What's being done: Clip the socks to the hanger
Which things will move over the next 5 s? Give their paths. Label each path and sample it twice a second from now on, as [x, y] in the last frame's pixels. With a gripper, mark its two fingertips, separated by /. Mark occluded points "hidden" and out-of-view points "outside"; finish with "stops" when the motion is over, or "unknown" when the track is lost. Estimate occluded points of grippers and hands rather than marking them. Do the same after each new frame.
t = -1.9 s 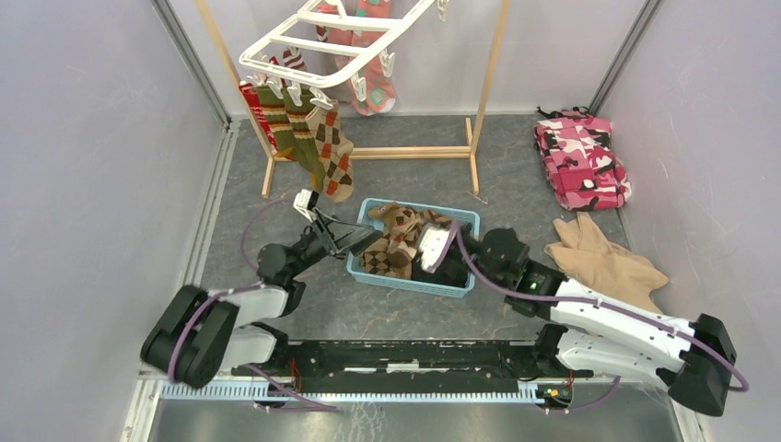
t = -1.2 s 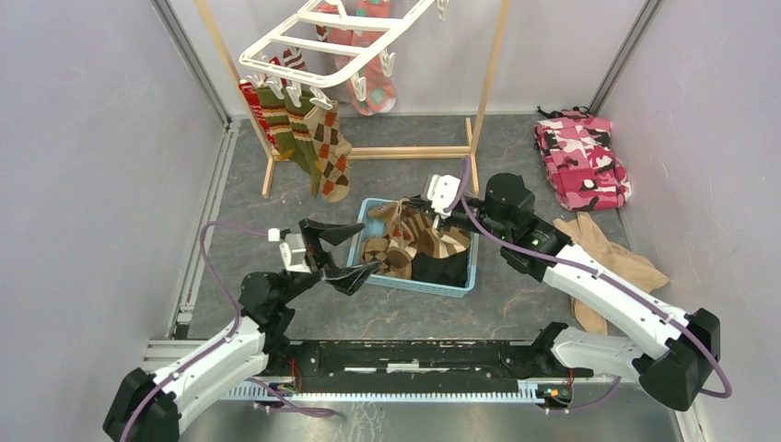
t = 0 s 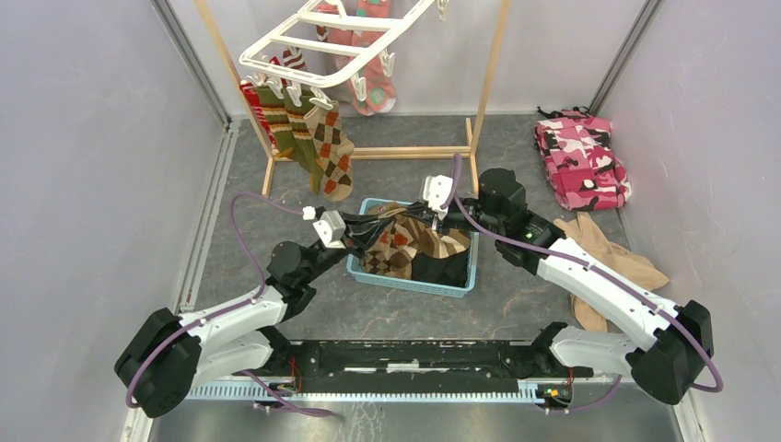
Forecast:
brown argyle sock: [393, 241] [392, 241] [392, 241] [382, 237] [370, 232] [367, 232] [367, 232] [366, 232] [366, 232] [366, 228] [363, 202]
robot's left gripper: [394, 214]/[394, 214] [394, 215]/[394, 216] [394, 217]/[394, 217] [376, 206]/[376, 206] [365, 204]/[365, 204] [364, 206]/[364, 206] [364, 206]/[364, 206] [362, 206]/[362, 206] [362, 206]/[362, 206] [362, 201]/[362, 201] [359, 181]/[359, 181]
robot's right gripper: [402, 210]/[402, 210] [401, 210]/[401, 210] [402, 209]/[402, 209] [402, 204]/[409, 173] [378, 120]/[386, 85] [369, 100]/[374, 75] [356, 92]/[359, 70] [345, 89]/[346, 68] [346, 85]/[346, 68] [345, 79]/[346, 74] [345, 80]/[345, 75]

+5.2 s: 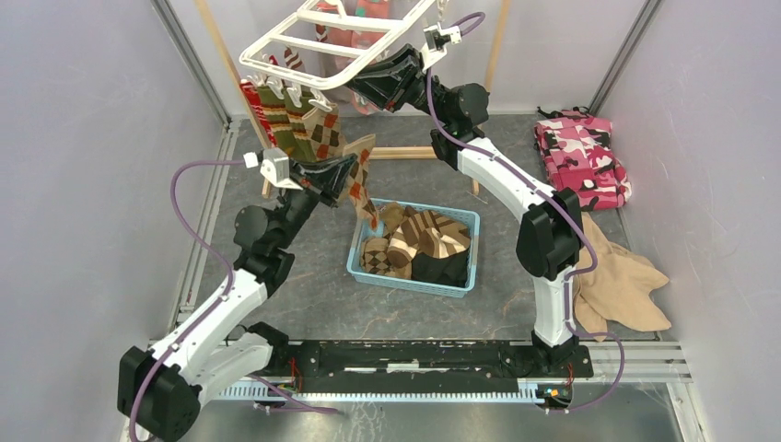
brown argyle sock: [360, 181] [364, 159] [363, 151] [363, 147] [366, 148] [366, 148] [361, 143] [362, 135] [358, 138] [364, 135] [357, 140]
robot's left gripper: [355, 153]/[355, 153] [358, 127]/[358, 127] [358, 119]/[358, 119] [358, 111]/[358, 111] [358, 108]/[358, 108] [359, 107]/[359, 107] [348, 105]/[353, 107] [314, 137]/[335, 147] [331, 200]/[352, 217] [346, 231]/[361, 243] [347, 227]/[362, 236]
robot's right gripper: [345, 79]/[345, 74] [345, 78]/[345, 74] [345, 78]/[345, 74] [345, 78]/[345, 74] [345, 78]/[346, 73] [347, 82]/[347, 75] [353, 96]/[356, 78] [383, 136]/[391, 109] [417, 191]/[438, 156] [432, 232]/[454, 204] [440, 247]/[462, 224]

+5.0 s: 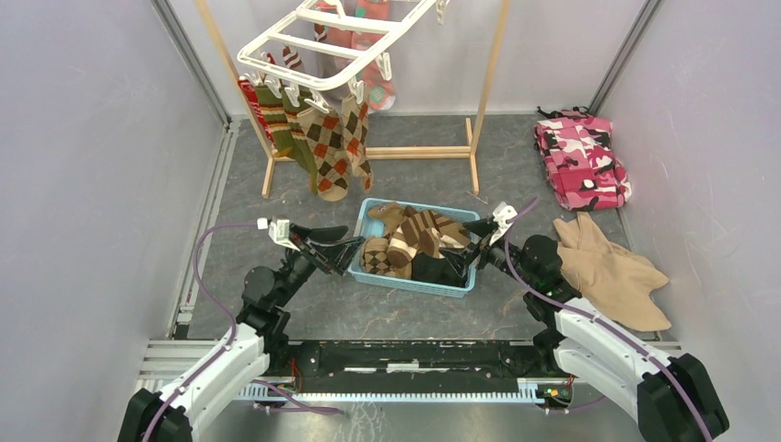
brown argyle sock: [356, 140] [364, 138] [357, 139] [363, 139] [349, 148] [320, 139] [306, 132] [290, 128] [264, 126] [245, 121] [237, 117]
robot's left gripper: [347, 227]/[362, 236] [355, 210]/[375, 223] [359, 177]/[386, 188] [367, 161]/[375, 162] [354, 169]/[354, 169] [310, 163]/[310, 163] [289, 154]/[289, 154] [270, 146]/[270, 146] [239, 139]/[239, 139] [204, 130]/[204, 130] [216, 117]/[216, 117]

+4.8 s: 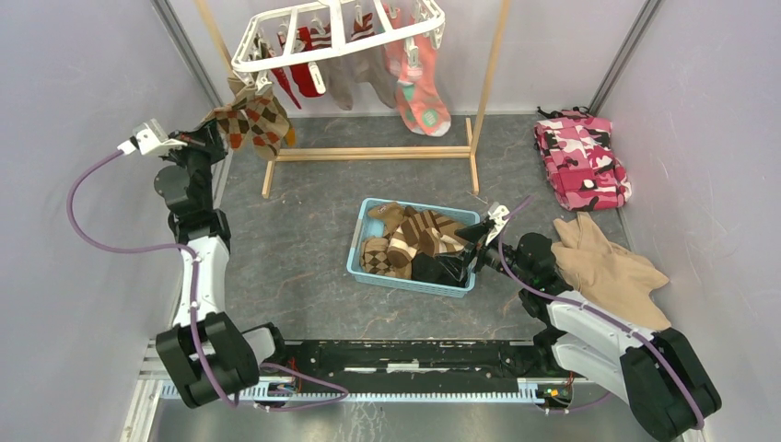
brown argyle sock: [236, 117] [239, 115] [239, 115] [238, 116] [296, 130] [352, 144] [333, 141] [349, 142] stops
robot's left gripper: [211, 118]/[211, 118] [215, 115]/[215, 115] [215, 115]/[215, 115] [216, 115]/[216, 115] [221, 130]/[228, 126] [231, 166]/[251, 156] [279, 198]/[293, 193] [313, 220]/[324, 222] [359, 250]/[368, 254] [367, 254]/[380, 261] [360, 248]/[374, 255]
robot's right gripper: [435, 254]/[454, 232] [434, 256]/[452, 233] [434, 256]/[451, 234] [434, 257]/[451, 234] [433, 257]/[451, 234] [433, 257]/[451, 234] [433, 258]/[450, 234] [434, 258]/[450, 234] [433, 256]/[450, 232] [430, 246]/[449, 223] [433, 236]/[459, 218]

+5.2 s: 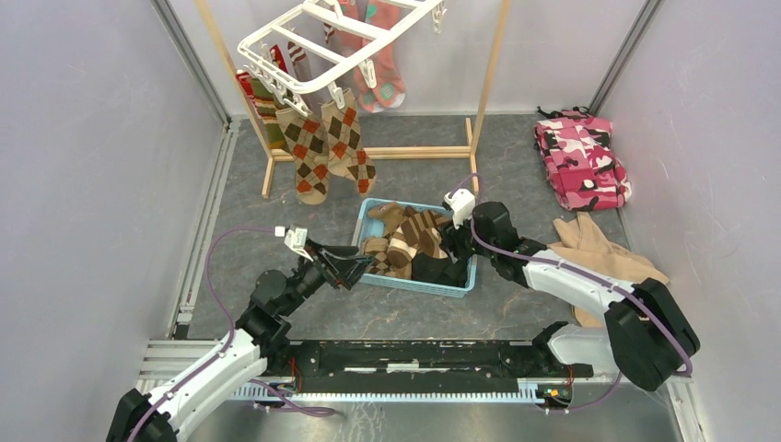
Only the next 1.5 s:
robot's right gripper: [441, 244]/[455, 234] [451, 235]/[451, 235] [453, 214]/[453, 214] [441, 221]/[441, 221]

